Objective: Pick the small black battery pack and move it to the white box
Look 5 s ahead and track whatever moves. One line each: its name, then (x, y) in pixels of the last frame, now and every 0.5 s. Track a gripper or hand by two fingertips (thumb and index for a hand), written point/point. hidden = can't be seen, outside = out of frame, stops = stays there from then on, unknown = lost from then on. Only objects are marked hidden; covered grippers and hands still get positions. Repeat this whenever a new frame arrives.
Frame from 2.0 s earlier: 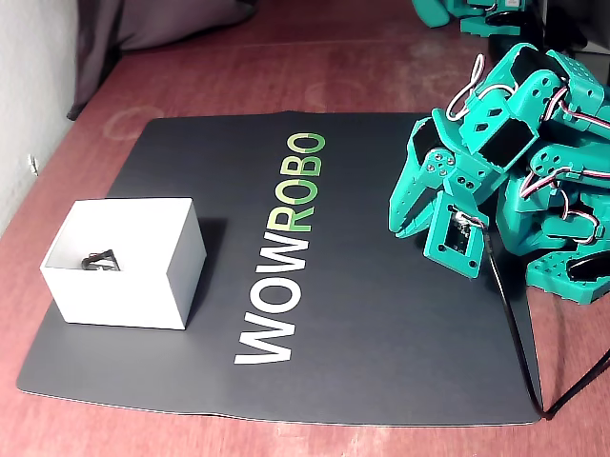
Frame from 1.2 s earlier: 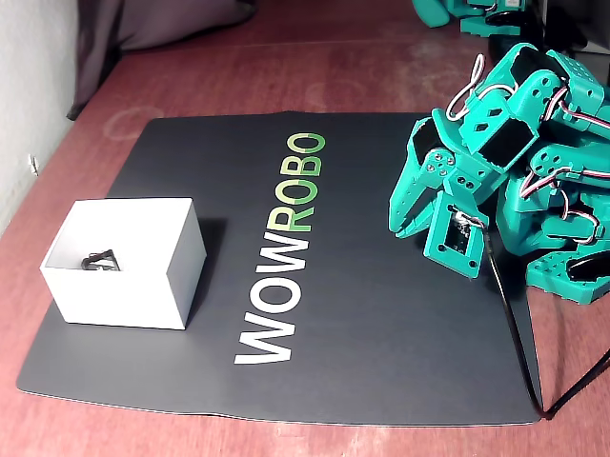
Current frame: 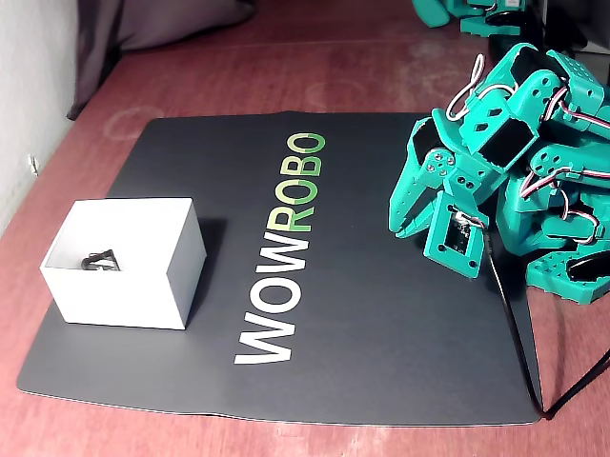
small black battery pack: (103, 275) (103, 275) (103, 275) (103, 275) (110, 277) (216, 299) (315, 320) stops
human hand: outside outside outside outside (155, 257)/(119, 270) (252, 164)/(215, 176) (343, 78)/(304, 88) outside outside outside outside
gripper: (395, 235)/(395, 234) (395, 235)/(395, 234) (395, 235)/(395, 234) (395, 235)/(395, 234) (395, 235)/(395, 234) (395, 235)/(395, 234) (395, 235)/(395, 234) (395, 235)/(395, 234) (396, 232)/(396, 232) (339, 183)/(338, 183) (305, 264)/(304, 263)

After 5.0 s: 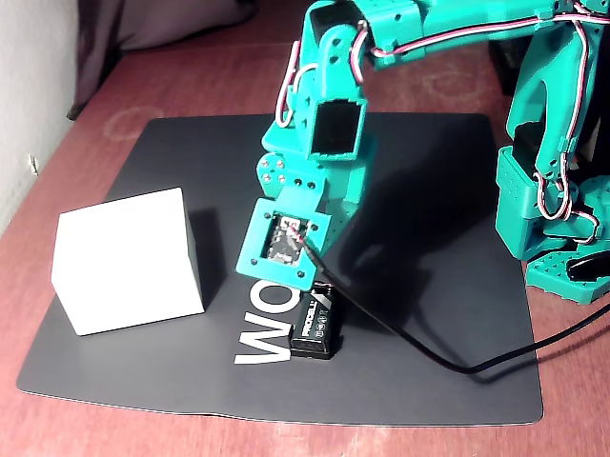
human hand: outside outside outside (349, 1)/(327, 8) (349, 2)/(329, 14) (350, 1)/(331, 10) (354, 1)/(336, 9) (357, 1)/(340, 8) (361, 1)/(345, 5) outside outside
gripper: (307, 259)/(307, 259) (308, 294)/(281, 285) (322, 314)/(295, 306) (332, 322)/(304, 317) (335, 338)/(306, 335) (335, 340)/(307, 335) (336, 340)/(308, 335) (338, 339)/(315, 335) (350, 332)/(328, 329) (336, 317)/(313, 314) (130, 166)/(109, 155)

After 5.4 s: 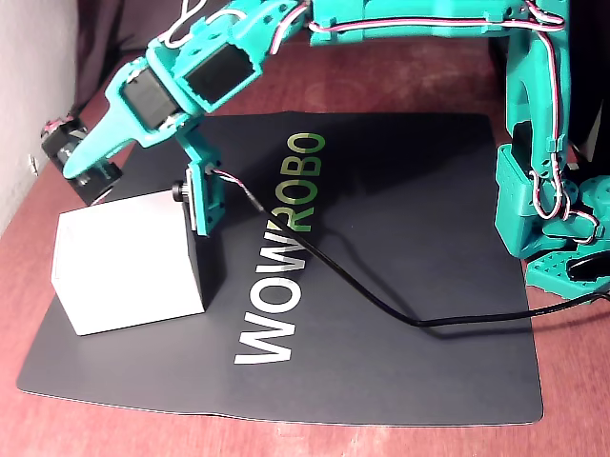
small black battery pack: (81, 160) (72, 182) (106, 198) (117, 208) (109, 265) (101, 301) stops
white open box: (128, 261) (128, 261) (128, 261) (128, 261) (121, 268) (116, 272) stops
gripper: (84, 162)/(72, 167) (76, 184)/(67, 194) (112, 202)/(102, 212) (126, 215)/(117, 226) (124, 214)/(114, 227) (120, 198)/(98, 197) (245, 171)/(218, 159) (335, 192)/(311, 176) (366, 225)/(345, 210) (385, 240)/(364, 226) (389, 245)/(377, 236)

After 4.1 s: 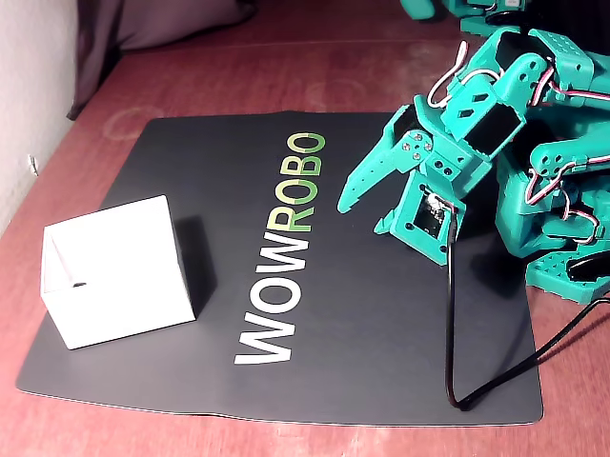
gripper: (369, 231)/(348, 216) (389, 244)/(368, 230) (390, 245)/(379, 238) (391, 243)/(390, 243) stops

